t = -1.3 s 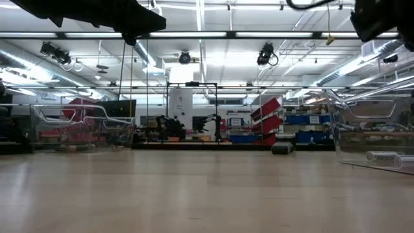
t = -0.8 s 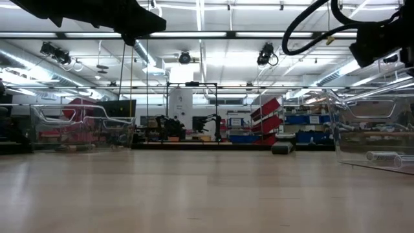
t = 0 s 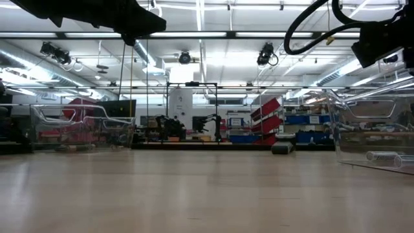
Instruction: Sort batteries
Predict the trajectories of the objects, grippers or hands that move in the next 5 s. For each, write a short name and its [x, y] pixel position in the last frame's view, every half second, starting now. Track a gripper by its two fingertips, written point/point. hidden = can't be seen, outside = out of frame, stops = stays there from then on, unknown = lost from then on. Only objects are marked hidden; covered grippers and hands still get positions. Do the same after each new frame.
robot's left gripper: [166, 27]/[165, 24] [166, 27]/[165, 24] [165, 17]/[164, 13] [159, 4]/outside [149, 11]/[144, 4] outside [148, 2]/outside outside [113, 24]/[109, 20] [90, 2]/outside [102, 33]/[97, 30]
robot's right gripper: outside outside outside [375, 44]/[374, 47] [341, 25]/[341, 25] outside outside outside outside outside [342, 9]/[342, 9]

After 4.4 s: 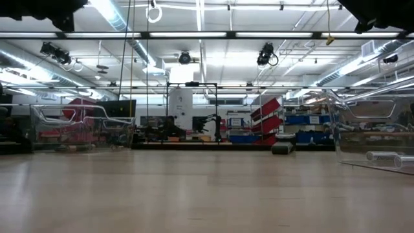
robot's left gripper: outside [101, 26]/[96, 21] [104, 53]/[99, 50] stops
robot's right gripper: outside [341, 10]/[341, 10] [332, 37]/[332, 37] [332, 33]/[332, 33] stops

